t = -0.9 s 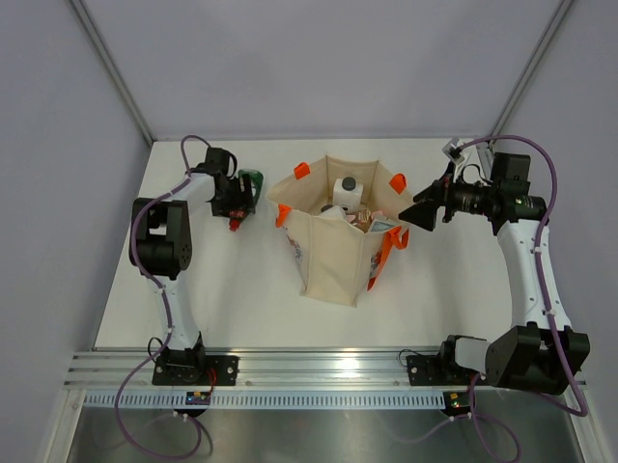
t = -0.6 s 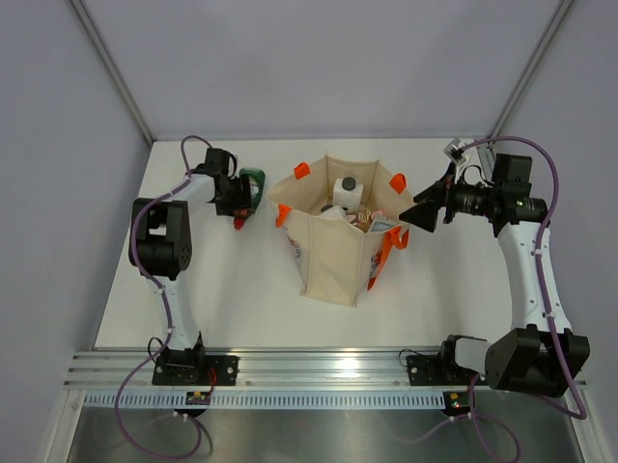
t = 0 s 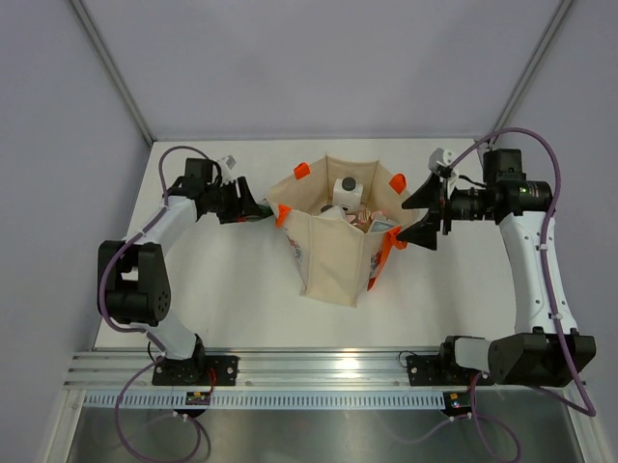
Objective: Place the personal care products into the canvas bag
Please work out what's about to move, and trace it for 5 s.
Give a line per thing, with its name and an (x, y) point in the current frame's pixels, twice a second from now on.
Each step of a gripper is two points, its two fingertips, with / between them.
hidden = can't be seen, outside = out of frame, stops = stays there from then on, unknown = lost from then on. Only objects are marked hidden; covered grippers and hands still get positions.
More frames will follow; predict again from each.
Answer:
green bottle with red cap: (260, 211) (263, 228) (263, 242) hidden (266, 265) (267, 267) (271, 275) (292, 299) (327, 198) (370, 184) (334, 215)
robot's left gripper: (247, 218)/(262, 213) (248, 239)/(262, 234) (246, 252)/(258, 246) (244, 264)/(256, 258) (245, 267)/(256, 261) (244, 267)/(256, 260) (235, 265)/(255, 254) (210, 228)/(236, 223) (200, 225)/(227, 219) (209, 226)/(234, 220) (210, 224)/(236, 220)
robot's right gripper: (396, 236)/(401, 206) (365, 267)/(360, 230) (321, 284)/(310, 245) (271, 289)/(266, 251) (262, 283)/(269, 249) (260, 274)/(263, 261) (262, 280)/(264, 268) (289, 306)/(287, 293) (321, 209)/(324, 194) (371, 180)/(379, 173) (344, 230)/(356, 206)

